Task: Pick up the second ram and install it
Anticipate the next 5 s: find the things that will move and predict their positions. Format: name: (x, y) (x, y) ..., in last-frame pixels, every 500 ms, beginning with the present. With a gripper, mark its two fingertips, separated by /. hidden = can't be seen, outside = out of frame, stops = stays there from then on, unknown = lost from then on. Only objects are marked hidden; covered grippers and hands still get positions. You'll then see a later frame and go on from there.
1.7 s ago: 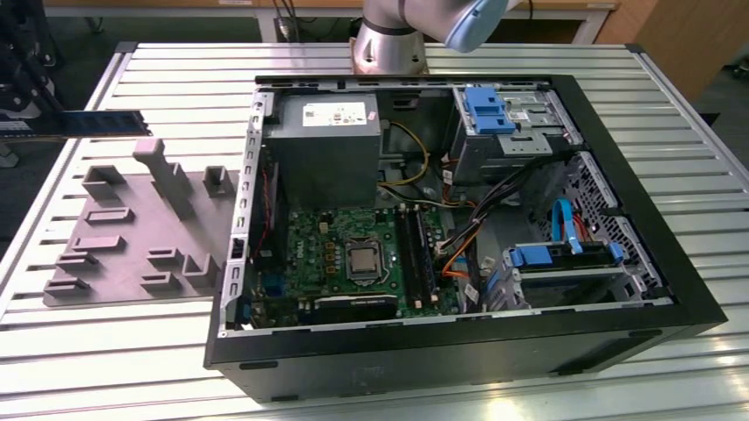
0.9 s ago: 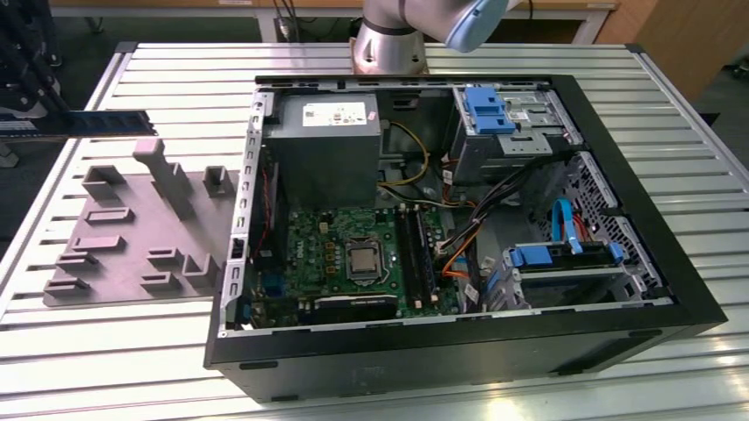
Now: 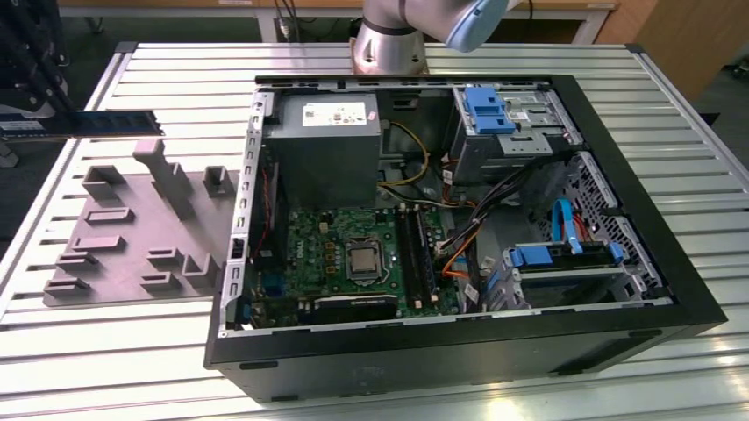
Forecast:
dark blue RAM stick: (69, 124) (73, 124) (78, 124) (82, 124) (86, 124) (90, 124) (94, 124) (98, 124) (102, 124) (106, 123) (110, 123)
gripper: (72, 132)/(71, 135) (76, 131)/(74, 135) (79, 131)/(78, 135) (83, 131)/(81, 135) (87, 131)/(85, 135) (91, 131)/(89, 135) (94, 131)/(92, 134) (98, 131)/(96, 134) (102, 131)/(101, 134) (107, 131)/(105, 134) (111, 131)/(109, 134)

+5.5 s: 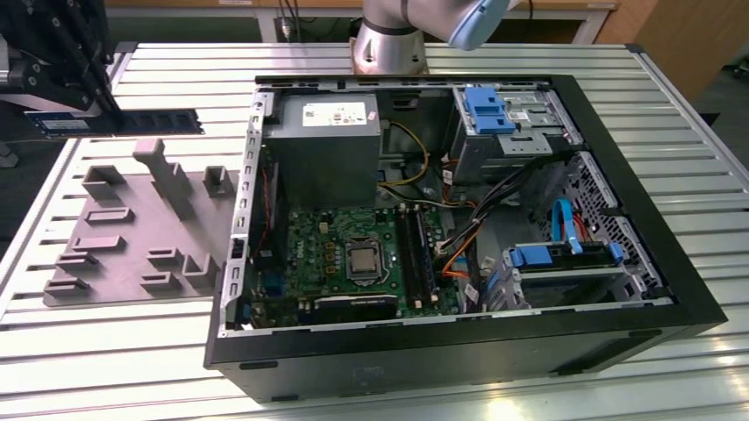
dark blue RAM stick: (114, 123) (118, 123) (123, 123) (128, 123) (132, 123) (137, 123) (142, 122) (147, 122) (152, 122) (156, 122) (161, 122)
gripper: (115, 131)/(113, 134) (119, 130)/(117, 134) (124, 130)/(122, 134) (129, 130)/(127, 134) (133, 130)/(132, 133) (138, 130)/(137, 133) (143, 130)/(141, 133) (147, 130)/(146, 133) (152, 130)/(151, 133) (156, 130)/(155, 133) (161, 129)/(160, 133)

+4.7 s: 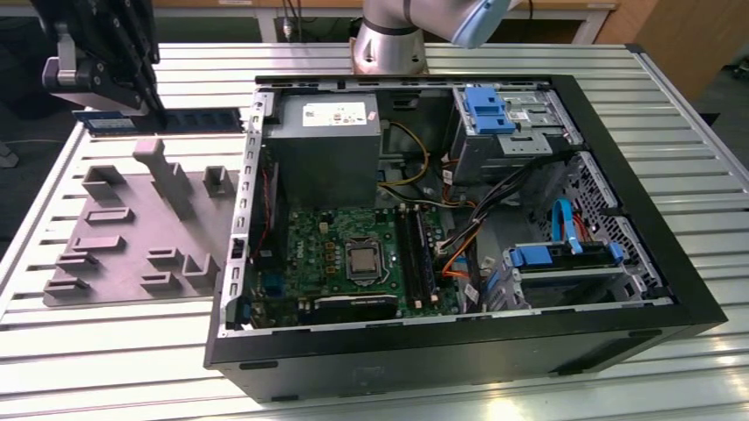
dark blue RAM stick: (158, 122) (163, 122) (168, 122) (172, 122) (177, 122) (182, 122) (185, 121) (190, 121) (194, 120) (198, 120) (203, 120)
gripper: (158, 130)/(157, 133) (162, 129)/(161, 133) (167, 129)/(166, 133) (171, 129)/(170, 133) (175, 129)/(174, 132) (179, 129)/(178, 132) (184, 129)/(183, 132) (188, 129)/(187, 132) (192, 129)/(191, 132) (196, 129)/(195, 132) (200, 128)/(199, 132)

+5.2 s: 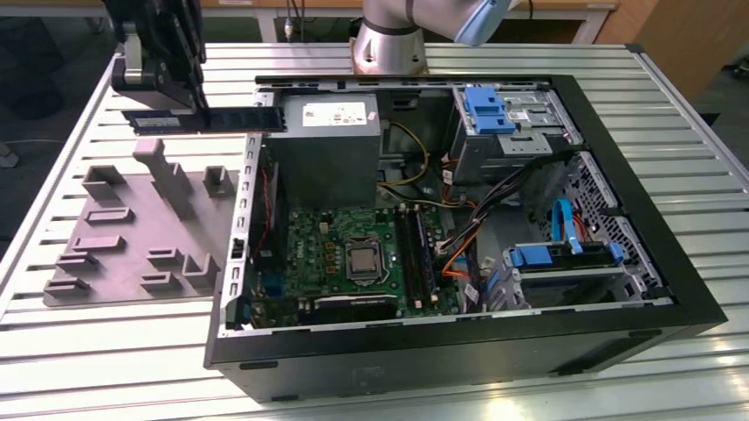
dark blue RAM stick: (205, 120) (208, 120) (212, 120) (216, 120) (220, 120) (224, 120) (228, 120) (232, 120) (236, 120) (240, 119) (242, 119)
gripper: (202, 128)/(201, 132) (205, 128)/(204, 132) (209, 128)/(208, 132) (212, 128)/(211, 131) (216, 128)/(215, 131) (220, 128)/(219, 131) (224, 128)/(223, 131) (228, 128)/(227, 131) (231, 128)/(231, 131) (235, 128)/(234, 131) (238, 127)/(238, 131)

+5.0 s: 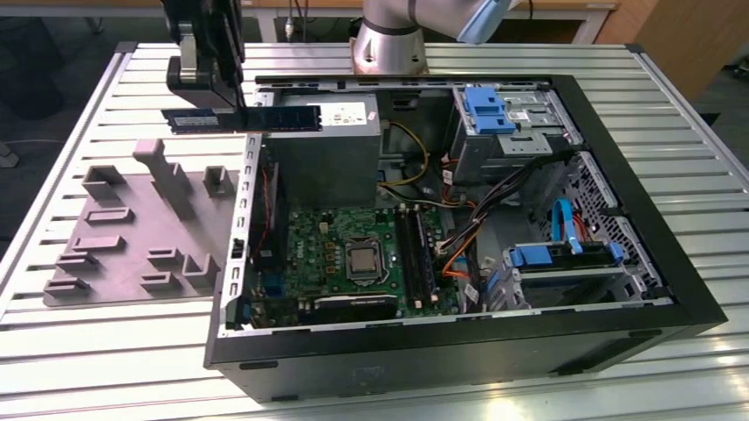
dark blue RAM stick: (242, 119) (246, 119) (250, 119) (254, 119) (257, 119) (261, 119) (265, 119) (267, 119) (269, 119) stops
gripper: (238, 127)/(238, 131) (242, 127)/(241, 131) (245, 127)/(244, 131) (248, 127)/(248, 131) (252, 127)/(251, 130) (256, 127)/(255, 130) (260, 127)/(259, 130) (261, 127)/(260, 130) (262, 127)/(262, 130) stops

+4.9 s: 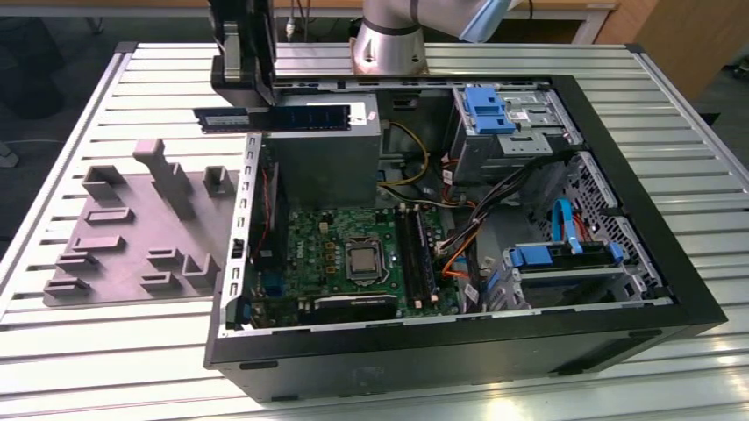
dark blue RAM stick: (274, 119) (276, 119) (279, 119) (283, 119) (285, 118) (287, 118) (290, 118) (292, 118) (294, 118) stops
gripper: (267, 127)/(267, 130) (270, 127)/(270, 130) (273, 127)/(273, 130) (276, 127)/(275, 130) (278, 126)/(277, 130) (280, 126)/(280, 130) (283, 126)/(282, 130) (285, 126)/(285, 130) (288, 126)/(287, 129) stops

